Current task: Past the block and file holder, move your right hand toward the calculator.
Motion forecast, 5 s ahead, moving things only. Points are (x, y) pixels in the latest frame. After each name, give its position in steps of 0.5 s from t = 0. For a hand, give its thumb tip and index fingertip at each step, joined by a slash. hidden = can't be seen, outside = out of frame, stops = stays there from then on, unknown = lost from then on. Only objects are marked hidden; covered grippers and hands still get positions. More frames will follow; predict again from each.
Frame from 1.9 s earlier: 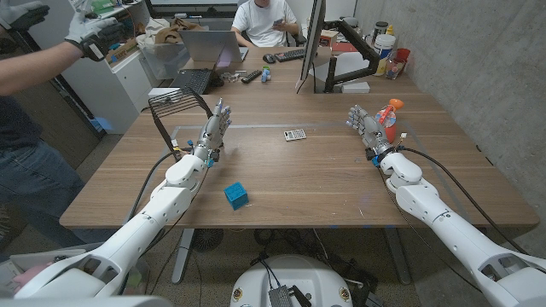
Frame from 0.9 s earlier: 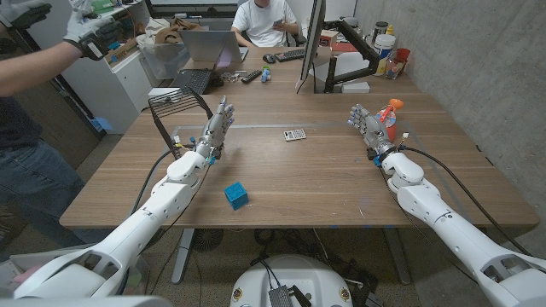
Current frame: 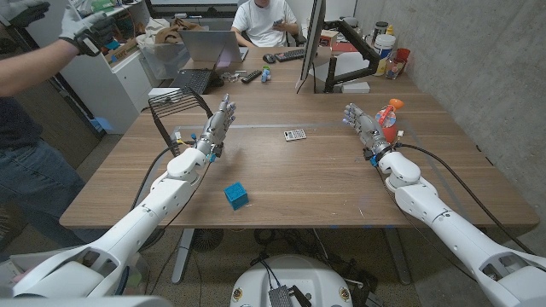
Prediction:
right robot hand: (352, 104)/(346, 107) (347, 103)/(343, 105) (342, 102)/(338, 104) (335, 101)/(333, 103) (327, 102)/(327, 103) (321, 103)/(322, 102) (317, 104)/(317, 102) (312, 105)/(312, 101) (309, 106)/(309, 101) (305, 107)/(306, 101) (303, 108)/(303, 101)
gloved human hand on the right: (68, 6)/(105, 13) (63, 5)/(99, 10) (59, 5)/(94, 8) (55, 5)/(90, 5) (51, 6)/(86, 3) (48, 7)/(84, 1) (46, 8)/(81, 1) (44, 9)/(79, 0) stops

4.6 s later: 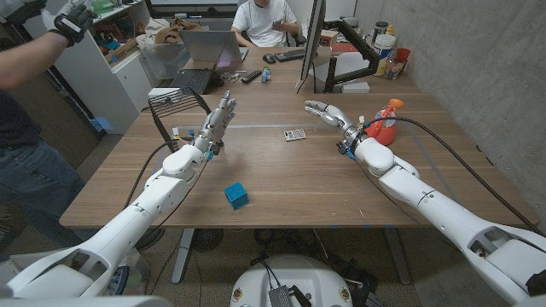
right robot hand: (305, 107)/(305, 101) (302, 108)/(303, 101) (297, 109)/(298, 101) (292, 110)/(293, 101) (287, 111)/(288, 102) (281, 113)/(282, 103) (277, 115)/(278, 104) (273, 118)/(274, 106) (271, 121)/(271, 109) (269, 124)/(270, 112) (268, 127)/(268, 115)
gloved human hand on the right: (44, 10)/(78, 0) (44, 11)/(77, 0) (42, 13)/(75, 0) (40, 14)/(74, 0) (40, 16)/(74, 0) (41, 17)/(77, 0) (42, 19)/(83, 2) (45, 21)/(87, 6) (48, 24)/(88, 9) (49, 25)/(88, 12) (51, 27)/(87, 15)

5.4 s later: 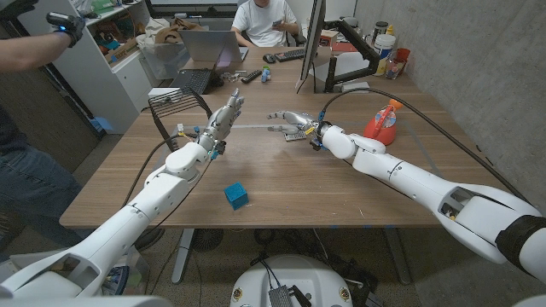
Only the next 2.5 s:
gloved human hand on the right: (53, 28)/(86, 17) (60, 31)/(92, 21) (67, 33)/(99, 24) (71, 35)/(102, 26) (75, 37)/(106, 29) (78, 38)/(111, 34)

